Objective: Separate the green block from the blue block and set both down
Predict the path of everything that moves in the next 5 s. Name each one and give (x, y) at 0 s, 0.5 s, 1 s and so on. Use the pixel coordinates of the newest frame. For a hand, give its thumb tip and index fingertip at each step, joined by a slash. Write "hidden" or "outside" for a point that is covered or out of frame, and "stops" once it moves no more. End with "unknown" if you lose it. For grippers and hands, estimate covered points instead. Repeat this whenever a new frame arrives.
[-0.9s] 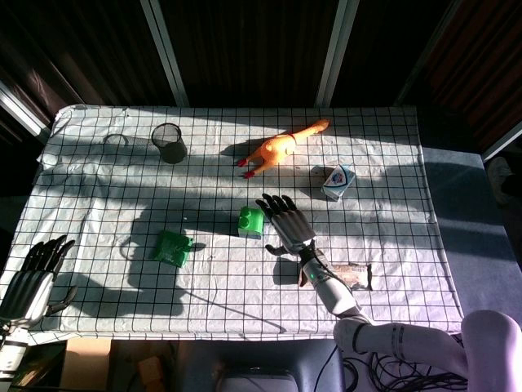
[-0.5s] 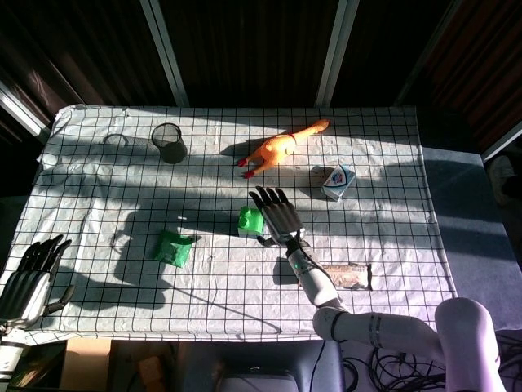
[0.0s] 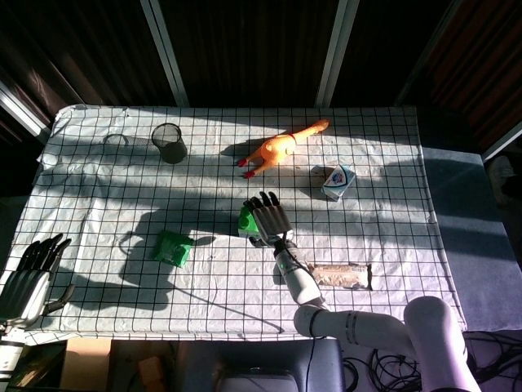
green toy block: (250, 222) (250, 222) (246, 220) (239, 223) (228, 233) (202, 244) (198, 243) (195, 244) (198, 241) (212, 227) (258, 201)
blue toy block: (251, 229) (251, 229) (247, 227) (238, 229) (220, 239) (192, 251) (188, 248) (185, 247) (183, 245) (176, 240) (157, 236)
left robot hand: (73, 285)/(71, 239) (73, 286)/(71, 239) (75, 286)/(74, 240) (93, 283)/(91, 235) (133, 273)/(140, 234) (174, 283)/(187, 240) (182, 277)/(182, 247) (186, 269)/(178, 247) (183, 263)/(170, 241) (173, 257)/(160, 232) (153, 253)/(144, 224)
right robot hand: (250, 238)/(244, 203) (248, 236)/(244, 205) (246, 233)/(241, 204) (238, 239)/(230, 207) (228, 252)/(216, 215) (205, 263)/(192, 225) (198, 261)/(187, 224) (194, 263)/(184, 225) (197, 259)/(188, 221) (212, 246)/(204, 207) (257, 220)/(254, 180)

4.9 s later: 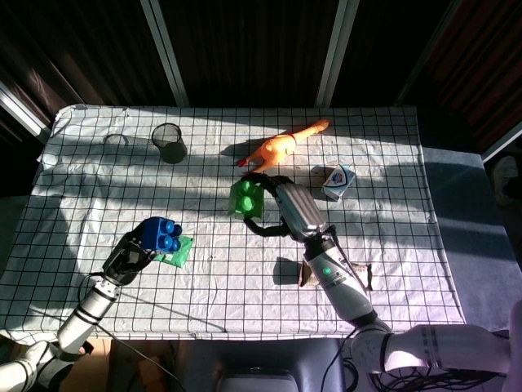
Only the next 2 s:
green toy block: (246, 200) (306, 204) (305, 222) (304, 229) (303, 229)
blue toy block: (161, 235) (144, 240) (147, 247) (150, 250) (151, 250)
left robot hand: (156, 252)/(144, 225) (142, 255)/(144, 224) (148, 261)/(150, 233) (140, 265)/(141, 229) (100, 285)/(96, 241)
right robot hand: (245, 220)/(242, 178) (303, 220)/(300, 189) (306, 237)/(298, 204) (317, 248)/(307, 209) (391, 263)/(391, 217)

